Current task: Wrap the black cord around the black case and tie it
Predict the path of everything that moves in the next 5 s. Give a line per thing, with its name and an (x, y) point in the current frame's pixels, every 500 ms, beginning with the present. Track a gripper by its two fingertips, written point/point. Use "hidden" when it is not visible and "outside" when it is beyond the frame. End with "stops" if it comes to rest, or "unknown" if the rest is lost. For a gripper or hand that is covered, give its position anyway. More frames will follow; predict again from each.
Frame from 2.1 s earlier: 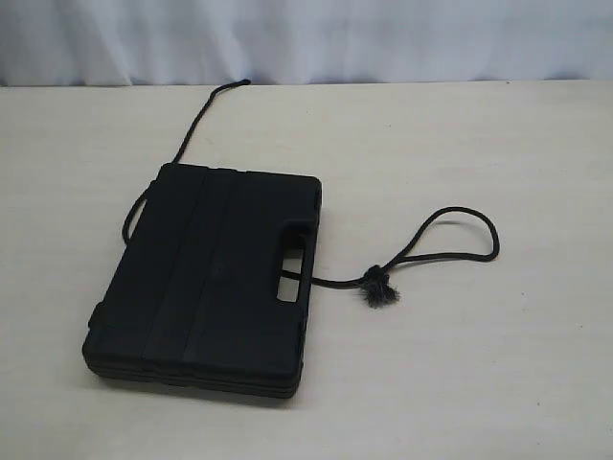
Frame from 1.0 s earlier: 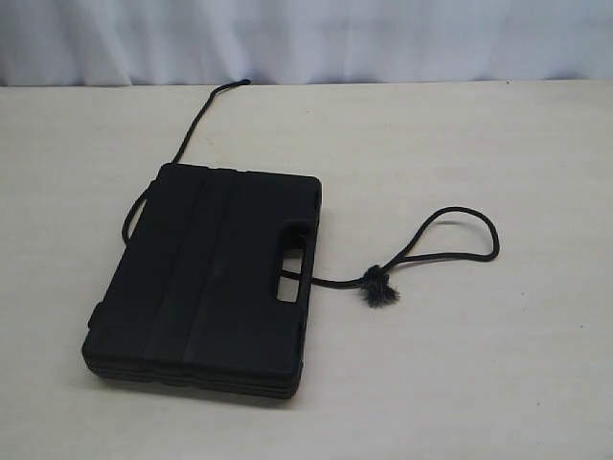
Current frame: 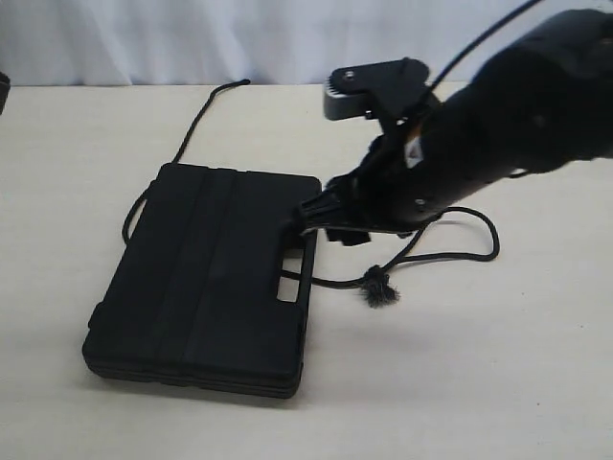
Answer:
black plastic case: (208, 278) (209, 279) (210, 281) (222, 268) (240, 242) (242, 235) stops
black cord with loop: (330, 230) (330, 230) (330, 230) (346, 233) (373, 237) (378, 238) stops
robot's left gripper: outside/(4, 84) outside/(30, 100) outside/(38, 105) (7, 83)/(44, 131) (96, 247)/(114, 314) (185, 291)/(189, 353) (225, 310)/(228, 345) (271, 200)/(272, 201) (39, 182)/(40, 182) (84, 270)/(84, 270) (157, 173)/(157, 173)
robot's right gripper: (328, 228)/(375, 217) (280, 255)/(343, 248) (294, 270)/(315, 269) (297, 211)/(315, 214) (296, 163)/(318, 169) (287, 149)/(309, 158) (286, 147)/(308, 157) stops

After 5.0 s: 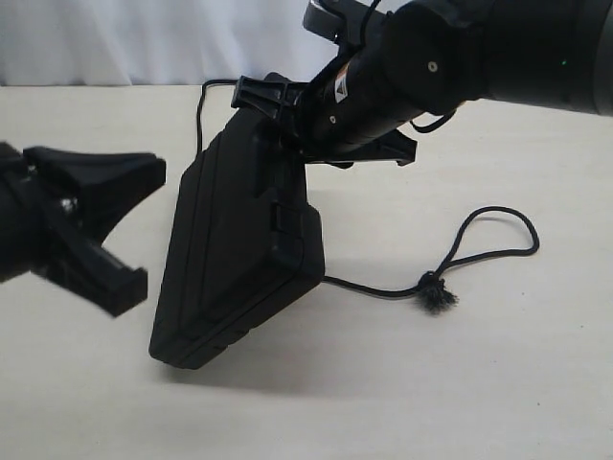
black plastic case: (240, 232) (242, 232) (243, 232) (243, 232) (240, 229) (236, 222) (237, 213) (244, 206) stops
black cord with loop: (378, 238) (378, 238) (378, 238) (378, 238) (379, 237) (382, 236) (385, 236) (389, 236) (389, 236) (389, 238) (345, 208)
robot's left gripper: (157, 173)/(157, 173) (98, 116)/(111, 125) (174, 189)/(185, 200) (204, 309)/(204, 310) (202, 292)/(239, 379) (197, 250)/(241, 325) (198, 227)/(250, 282) (207, 234)/(259, 286) (208, 236)/(259, 289) stops
robot's right gripper: (284, 144)/(306, 153) (284, 144)/(306, 152) (284, 145)/(306, 152) (284, 145)/(306, 152) (281, 147)/(303, 155) (262, 144)/(283, 157) (259, 125)/(279, 140) (312, 100)/(370, 126) (459, 238)/(515, 258) (438, 269)/(455, 276) (433, 248)/(437, 247)

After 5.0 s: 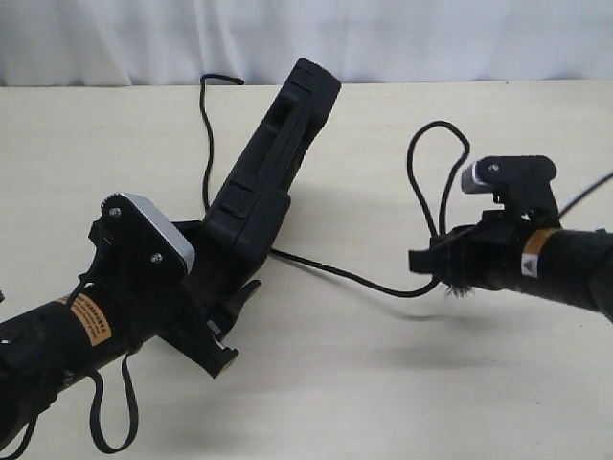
black plastic case: (246, 206) (256, 211) (285, 228) (298, 240) (318, 259) (324, 271) (322, 269) (321, 270) (322, 272) (325, 283) (331, 300)
black cord with loop: (345, 208) (318, 239) (324, 255) (318, 250) (315, 228) (317, 221) (318, 221) (317, 221) (319, 219) (329, 210) (331, 207)
robot's left gripper: (208, 239)/(258, 292) (220, 246)/(265, 307) (233, 255)/(271, 323) (235, 261)/(265, 334) (262, 283)/(278, 366) (263, 290)/(290, 393) (237, 224)/(277, 341) (234, 125)/(313, 184) (308, 156)/(367, 187) (339, 162)/(341, 163) (348, 142)/(349, 143)
robot's right gripper: (433, 248)/(437, 247) (385, 304)/(388, 300) (400, 330)/(403, 327) (382, 284)/(385, 280) (375, 272)/(378, 268) (376, 269)/(379, 266) (376, 269)/(379, 266) (376, 269)/(379, 266) (376, 268)/(379, 265) (392, 278)/(435, 254) (458, 218)/(511, 208)

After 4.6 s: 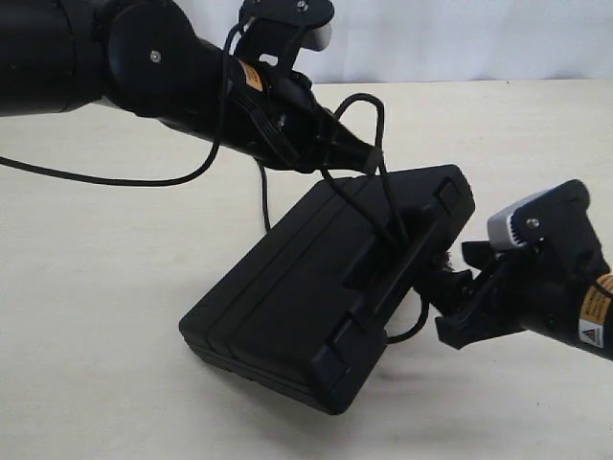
black plastic case: (326, 285) (332, 304) (337, 320) stops
robot's left gripper: (341, 153)/(343, 154) (348, 142)/(350, 142) (345, 143)/(347, 144) (339, 146)/(344, 149) (165, 100)/(214, 111) (226, 126)/(264, 127) (244, 137)/(276, 137) (247, 149)/(247, 149) (240, 138)/(240, 138) (243, 167)/(245, 167) (209, 136)/(235, 140)
robot's right gripper: (412, 275)/(461, 251) (447, 229)/(499, 218) (365, 255)/(408, 227) (389, 268)/(392, 265) (385, 260)/(389, 257) (384, 257)/(388, 255) stops

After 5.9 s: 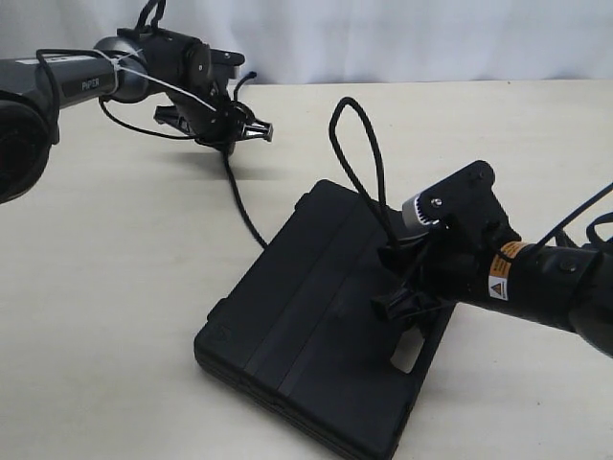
black cord with loop: (326, 198) (326, 194) (326, 189) (332, 189) (340, 192) (343, 197) (347, 204) (358, 204) (357, 195) stops
robot's left gripper: (234, 151)/(236, 151) (234, 152)/(236, 152) (193, 156)/(194, 157) (230, 195)/(231, 196) (237, 207)/(238, 209) (239, 206)/(240, 208) (261, 204)/(262, 206) (282, 219)/(283, 221) (303, 195)/(304, 197) stops
robot's right gripper: (382, 254)/(386, 252) (383, 253)/(387, 251) (381, 244)/(385, 242) (384, 239)/(388, 238) (403, 234)/(407, 232) (398, 246)/(401, 244) (376, 269)/(378, 267) (359, 289)/(367, 279) (345, 305)/(383, 267) (383, 182)/(422, 170) (363, 125)/(397, 126)

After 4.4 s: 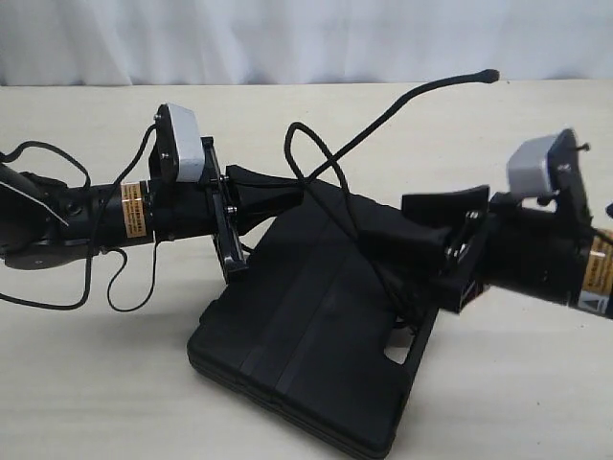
black plastic case: (326, 313) (326, 313) (326, 313) (326, 313) (326, 313) (326, 313) (326, 313) (326, 313) (334, 319) (361, 251) (371, 225)
black cord with loop: (355, 194) (354, 194) (353, 196) (344, 192) (328, 190) (293, 207) (292, 207) (291, 208) (291, 206) (276, 158) (259, 156)
robot's left gripper: (303, 195)/(304, 197) (304, 199)/(305, 201) (301, 191)/(308, 211) (294, 139)/(309, 184) (298, 145)/(299, 147) (247, 114)/(248, 116) (242, 117)/(243, 119) (239, 119)/(240, 120) (236, 109)/(238, 110) (103, 29)/(105, 30) (62, 112)/(64, 113)
robot's right gripper: (359, 234)/(400, 204) (374, 131)/(409, 131) (364, 128)/(366, 128) (356, 87)/(359, 86) (368, 132)/(404, 129) (479, 140)/(528, 130) (426, 302)/(459, 301) (407, 332)/(442, 333) (398, 336)/(422, 339) (438, 264)/(452, 268) (447, 228)/(463, 231)

